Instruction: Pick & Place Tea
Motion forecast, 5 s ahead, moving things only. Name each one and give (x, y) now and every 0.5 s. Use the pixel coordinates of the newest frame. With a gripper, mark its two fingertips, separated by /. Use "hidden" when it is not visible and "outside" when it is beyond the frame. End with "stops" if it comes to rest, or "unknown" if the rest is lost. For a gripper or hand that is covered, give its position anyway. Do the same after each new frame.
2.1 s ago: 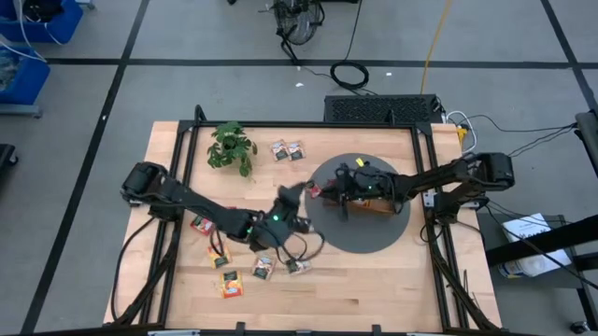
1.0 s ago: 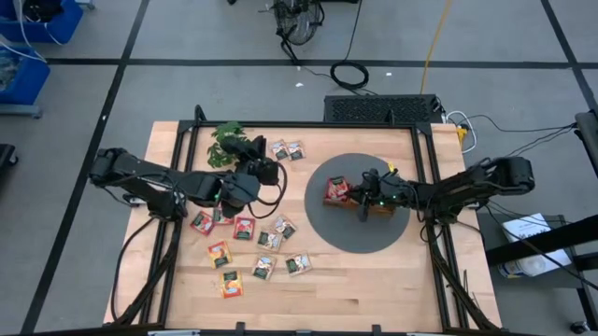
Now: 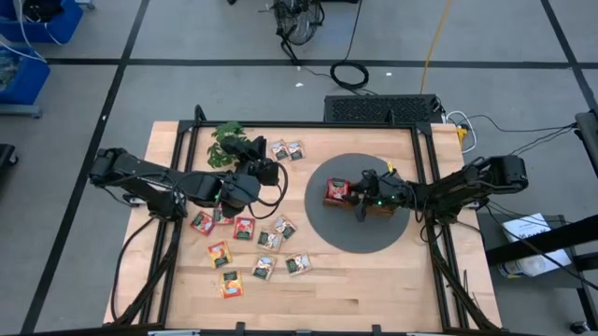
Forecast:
robot's left gripper: (263, 134)/(266, 136) (263, 134)/(266, 136) (263, 134)/(266, 136) (263, 134)/(266, 136) (263, 134)/(265, 136) (263, 134)/(265, 136) (255, 131)/(258, 133) (254, 147)/(256, 151) (239, 188)/(247, 204) (237, 212)/(245, 227) (247, 225)/(259, 235)
robot's right gripper: (340, 195)/(343, 187) (334, 194)/(336, 185) (335, 185)/(339, 177) (336, 184)/(338, 176) (340, 196)/(340, 196) (338, 190)/(338, 190) (339, 188)/(339, 188) (354, 188)/(354, 185) (358, 190)/(360, 178) stops

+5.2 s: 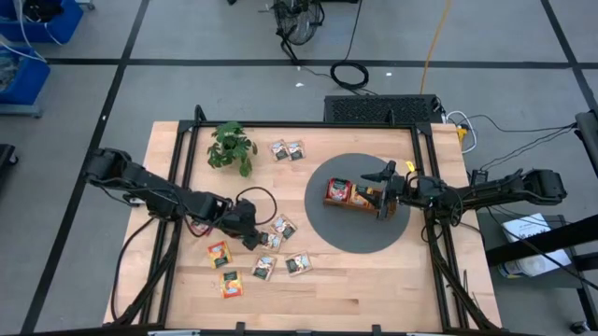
robot's left gripper: (247, 230)/(258, 240) (242, 240)/(250, 254) (215, 234)/(226, 246) (239, 230)/(247, 245) (253, 236)/(261, 250) (252, 237)/(261, 249) (252, 238)/(262, 249) (252, 239)/(262, 250) (236, 235)/(248, 247) (227, 219)/(240, 230) (233, 224)/(249, 224)

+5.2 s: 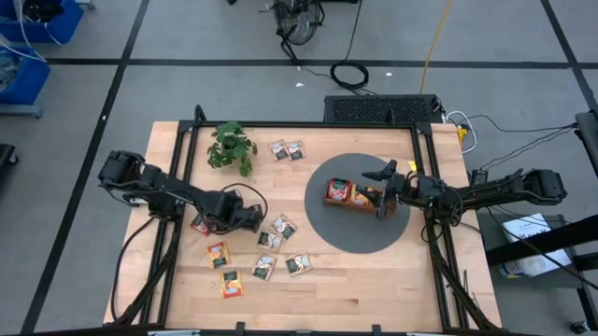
red tea packet: hidden hidden (243, 211) hidden (271, 187) (300, 168) (320, 180) (328, 188) stops
red tea packet: hidden hidden (218, 213) (220, 210) hidden (221, 199) stops
robot's left gripper: (233, 223)/(249, 220) (233, 218)/(249, 213) (236, 216)/(245, 213) (243, 214)/(245, 214) (275, 190)/(276, 191) (300, 168)/(301, 169) (323, 183)/(323, 184) (327, 179)/(327, 181) stops
robot's right gripper: (358, 188)/(361, 175) (357, 189)/(361, 177) (357, 189)/(361, 177) (357, 189)/(361, 177) (357, 189)/(361, 177) (346, 187)/(350, 174) (338, 182)/(343, 170) (336, 189)/(338, 175) (330, 188)/(332, 175) (329, 188)/(331, 174) (329, 182)/(331, 174)

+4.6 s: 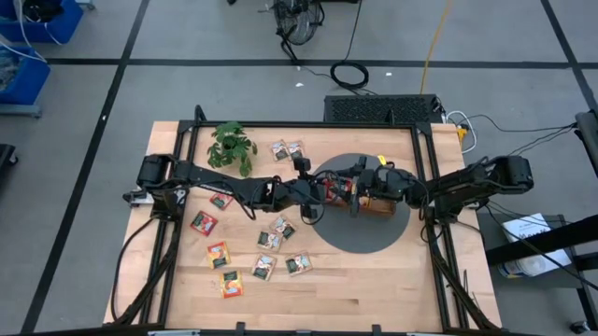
robot's left gripper: (326, 178)/(327, 180) (327, 178)/(327, 180) (327, 178)/(328, 180) (327, 177)/(328, 181) (326, 170)/(329, 185) (313, 168)/(316, 185) (300, 170)/(302, 188) (290, 163)/(292, 181) stops
robot's right gripper: (329, 186)/(331, 172) (329, 182)/(330, 177) (330, 180)/(330, 180) (330, 180)/(330, 180) (330, 180)/(330, 180) (330, 180)/(330, 180) (330, 180)/(330, 180) (334, 183)/(334, 183) (342, 188)/(342, 188) (346, 191)/(346, 191) (340, 192)/(340, 192)

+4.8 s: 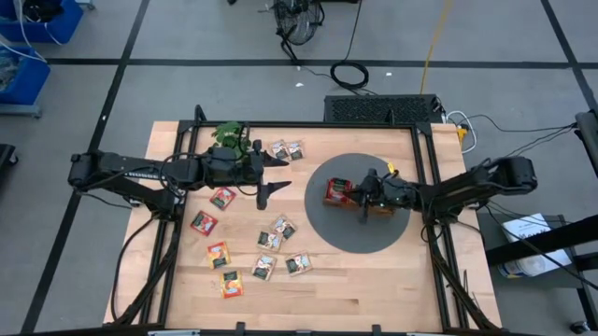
robot's left gripper: (291, 164)/(293, 182) (291, 164)/(293, 182) (291, 164)/(293, 182) (291, 164)/(293, 181) (291, 164)/(293, 181) (291, 163)/(293, 181) (291, 163)/(293, 181) (284, 168)/(287, 184) (257, 181)/(262, 195) (246, 191)/(249, 206) (213, 197)/(223, 207)
robot's right gripper: (342, 192)/(342, 192) (340, 193)/(340, 193) (339, 193)/(340, 190) (339, 193)/(342, 185) (336, 197)/(337, 192) (332, 192)/(332, 192) (332, 188)/(332, 188) (326, 204)/(326, 200) (336, 206)/(335, 194) (349, 192)/(350, 181) (349, 193)/(350, 182)

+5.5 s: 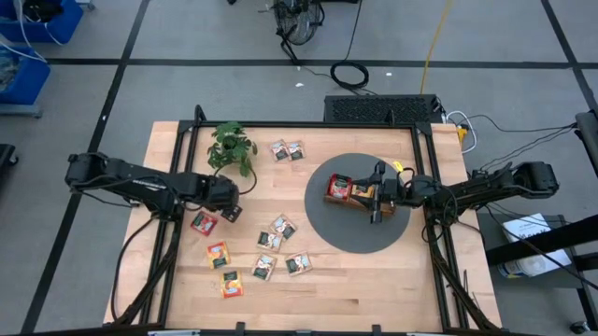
red tea packet: hidden hidden hidden hidden hidden hidden (249, 191) (278, 186) (299, 190) (305, 194) (307, 197)
robot's left gripper: (221, 202)/(232, 210) (226, 200)/(236, 208) (219, 188)/(228, 198) (216, 195)/(225, 204) (218, 197)/(224, 202) (224, 199)/(224, 199) (245, 193)/(245, 193) (276, 180)/(275, 180) (296, 182)/(296, 182) (301, 192)/(301, 192) (304, 194)/(304, 194)
robot's right gripper: (349, 193)/(350, 182) (349, 193)/(350, 182) (349, 193)/(350, 182) (349, 193)/(350, 182) (349, 193)/(350, 182) (349, 193)/(350, 182) (349, 193)/(350, 182) (343, 194)/(343, 184) (326, 191)/(328, 181) (313, 201)/(312, 187) (308, 204)/(306, 192)

